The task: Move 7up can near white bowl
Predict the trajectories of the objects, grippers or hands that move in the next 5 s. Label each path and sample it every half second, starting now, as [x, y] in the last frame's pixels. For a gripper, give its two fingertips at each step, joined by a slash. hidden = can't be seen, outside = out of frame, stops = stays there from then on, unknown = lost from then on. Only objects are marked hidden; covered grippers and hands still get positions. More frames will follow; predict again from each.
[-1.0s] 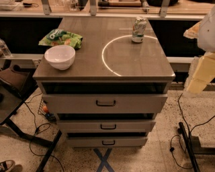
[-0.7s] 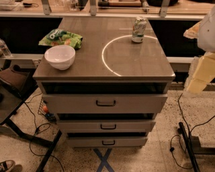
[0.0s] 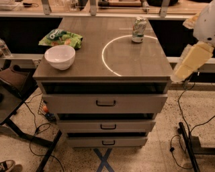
robot gripper: [175, 79]/[184, 24] [154, 59]/[175, 15] [137, 47]/[162, 11] [136, 41]/[165, 4] [135, 40]/[165, 4] [134, 33]/[164, 4] [133, 27]/[163, 5] [131, 24]/[161, 7] [129, 27]/[157, 14] [129, 27]/[145, 19] [130, 27]/[139, 21]

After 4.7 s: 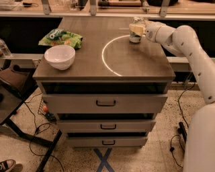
silver-green 7up can: [137, 30] [136, 30] [135, 30] [138, 25] [138, 27] [134, 34] [123, 41] [113, 46] [103, 50] [97, 53] [95, 53]
robot gripper: [130, 27]/[140, 21] [130, 27]/[139, 22] [129, 27]/[137, 22] [132, 22]/[141, 16] [131, 25]/[141, 17] [127, 32]/[136, 23] [116, 42]/[125, 31] [107, 47]/[115, 35] [98, 51]/[104, 39] [91, 54]/[97, 41] [90, 54]/[96, 41]

